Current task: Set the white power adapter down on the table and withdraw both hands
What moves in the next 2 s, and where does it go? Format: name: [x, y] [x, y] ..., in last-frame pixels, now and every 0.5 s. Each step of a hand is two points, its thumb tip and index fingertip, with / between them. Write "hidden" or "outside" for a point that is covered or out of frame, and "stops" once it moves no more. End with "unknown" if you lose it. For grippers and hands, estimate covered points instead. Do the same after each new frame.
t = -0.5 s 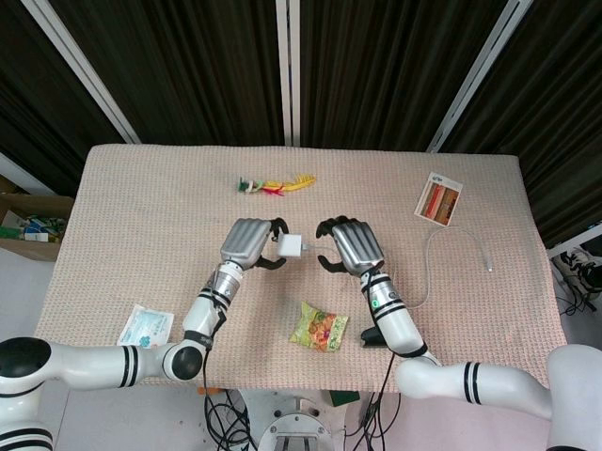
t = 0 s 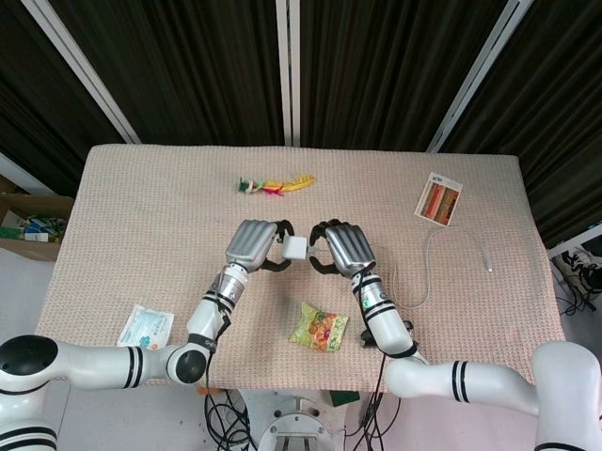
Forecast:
white power adapter: [294, 247] [294, 248] [288, 245] [261, 248] [252, 248]
left robot hand: [291, 261]/[293, 235] [291, 261]/[293, 235] [284, 259]/[286, 233] [257, 261]/[259, 236] [223, 254]/[222, 217]
right robot hand: [311, 257]/[311, 244] [308, 256]/[309, 245] [314, 256]/[317, 246] [331, 248]/[330, 235] [362, 245]/[363, 204]

